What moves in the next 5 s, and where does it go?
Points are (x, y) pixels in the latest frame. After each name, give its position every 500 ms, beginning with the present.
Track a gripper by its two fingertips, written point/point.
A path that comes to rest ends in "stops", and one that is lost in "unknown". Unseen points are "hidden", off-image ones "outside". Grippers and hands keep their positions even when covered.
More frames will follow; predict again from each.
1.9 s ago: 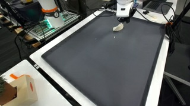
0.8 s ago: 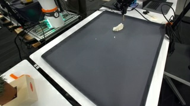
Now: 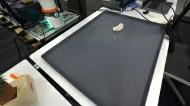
thin wooden stick: (121, 12) (120, 7) (120, 8) (118, 12) (116, 20) (117, 22) (117, 25) (117, 26) stops
gripper: (121, 7)/(122, 7) (120, 3)/(121, 2) (120, 2)/(121, 2) (118, 10)/(119, 9) (116, 17)/(117, 17) (117, 19)/(118, 19) (117, 22)/(119, 21) (117, 24)/(118, 23) stops

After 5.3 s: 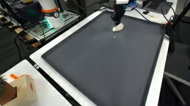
thin wooden stick: (117, 26) (118, 23) (119, 19) (118, 14) (120, 6) (120, 5) (116, 11) (111, 17) (108, 20) (110, 23) (110, 25)
gripper: (116, 25)/(117, 24) (119, 21)/(120, 20) (119, 15)/(120, 15) (119, 9)/(120, 9) (121, 2)/(122, 2) outside (117, 6)/(119, 7) (112, 13)/(113, 13) (110, 16)/(111, 17) (112, 19)/(113, 19) (113, 21)/(114, 21)

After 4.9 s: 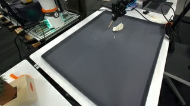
thin wooden stick: (110, 24) (110, 25) (110, 25) (111, 24) (114, 22) (116, 19) (119, 15) (120, 11) stops
gripper: (113, 20)/(114, 21) (112, 22)/(113, 22) (113, 22)/(114, 22) (113, 21)/(114, 21) (115, 19)/(116, 19) (118, 16)/(119, 16) (121, 11)/(122, 11) (122, 7)/(123, 7) (122, 4)/(123, 4) (122, 4)/(123, 4) (122, 7)/(123, 6)

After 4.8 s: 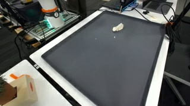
thin wooden stick: (121, 9) (121, 11) (122, 12) (123, 13) (124, 14) (125, 16) hidden hidden hidden (132, 19) (131, 19)
gripper: (122, 6)/(123, 5) (122, 9)/(123, 8) (123, 11)/(123, 9) (125, 11)/(125, 9) (127, 12)/(128, 11) (128, 14)/(129, 13) (129, 16)/(129, 14) (129, 18)/(130, 16) (131, 19)/(132, 17) (133, 18)/(134, 17) (132, 16)/(133, 15)

